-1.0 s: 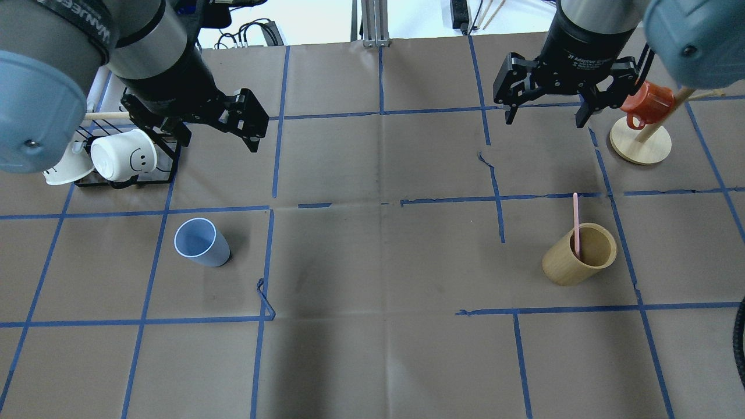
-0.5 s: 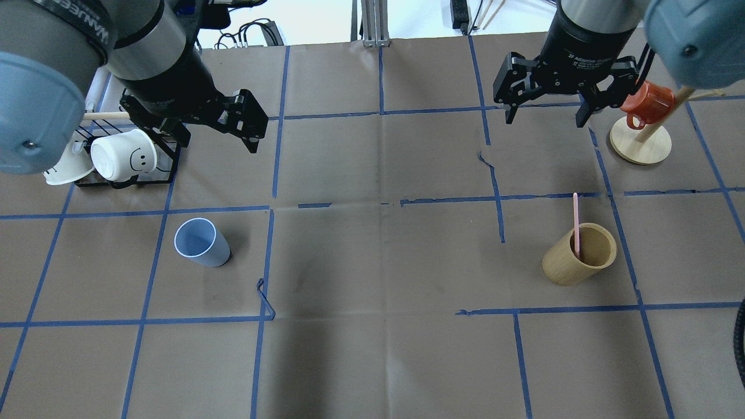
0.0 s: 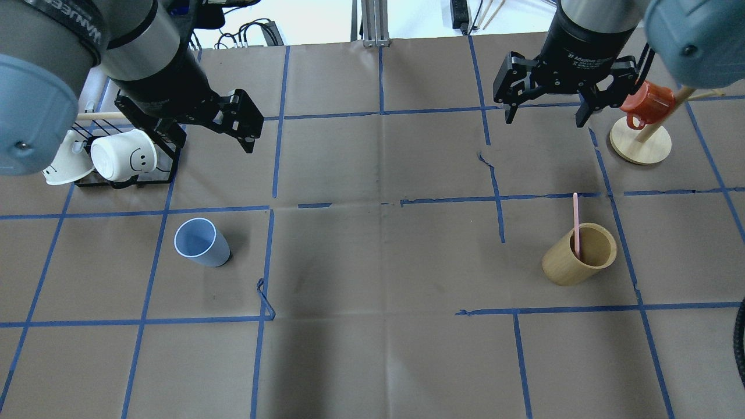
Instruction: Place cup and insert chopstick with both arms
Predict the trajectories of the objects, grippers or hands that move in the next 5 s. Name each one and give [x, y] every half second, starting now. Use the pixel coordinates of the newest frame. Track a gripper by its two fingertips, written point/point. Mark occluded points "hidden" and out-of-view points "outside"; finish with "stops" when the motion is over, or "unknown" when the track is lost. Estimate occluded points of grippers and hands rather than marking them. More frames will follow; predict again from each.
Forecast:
light blue cup: [203, 242] [203, 242] [203, 242] [203, 242] [203, 242] [211, 235] [263, 202] [347, 185] [379, 190] stops
pink chopstick: [576, 232] [576, 232] [576, 232] [576, 232] [576, 232] [574, 232] [568, 231] [575, 210] [590, 165] [581, 146] [543, 138]
tan bamboo holder: [579, 254] [579, 254] [579, 254] [579, 254] [579, 254] [578, 254] [571, 257] [560, 256] stops
robot's left gripper: [186, 143]/[249, 147] [172, 148]/[234, 151] [164, 191]/[218, 192] [189, 225]/[234, 227] [201, 234]/[234, 236] [221, 227]/[224, 227] [280, 190]/[282, 190] [363, 171]/[365, 170] [389, 180]/[391, 179] [368, 170]/[404, 162] [278, 150]/[332, 148]
robot's right gripper: [511, 119]/[576, 122] [536, 117]/[600, 118] [561, 133]/[622, 133] [551, 170]/[607, 168] [547, 194]/[601, 189] [554, 205]/[586, 202] [569, 197]/[577, 196] [584, 163]/[589, 163] [607, 108]/[612, 108] [604, 80]/[610, 81] [575, 82]/[580, 83]

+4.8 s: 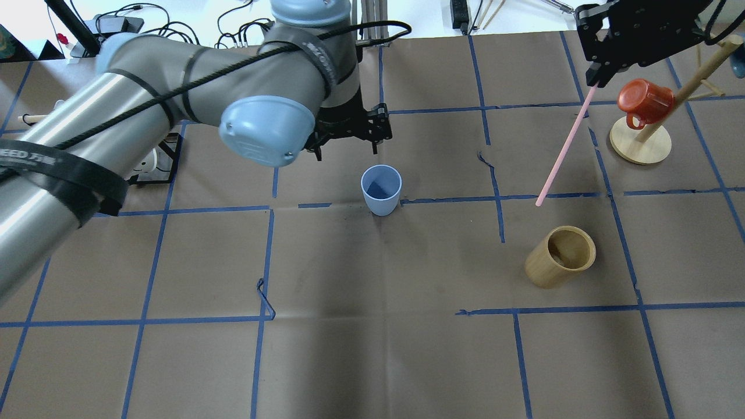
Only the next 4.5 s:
pink chopstick: [567, 143] [503, 130] [443, 119] [401, 116] [387, 125] [390, 150] [389, 155] stops
robot's left gripper: [321, 156]/[371, 150] [217, 141]/[275, 145] [170, 134]/[231, 138] [160, 136]/[222, 139] stops
robot's right gripper: [590, 81]/[596, 81] [534, 78]/[539, 79] [449, 62]/[453, 62] [407, 62]/[412, 63] [393, 75]/[397, 75] [396, 107]/[400, 107] [391, 119]/[395, 120] [372, 100]/[410, 104] [440, 67]/[498, 69] [530, 89]/[595, 89]

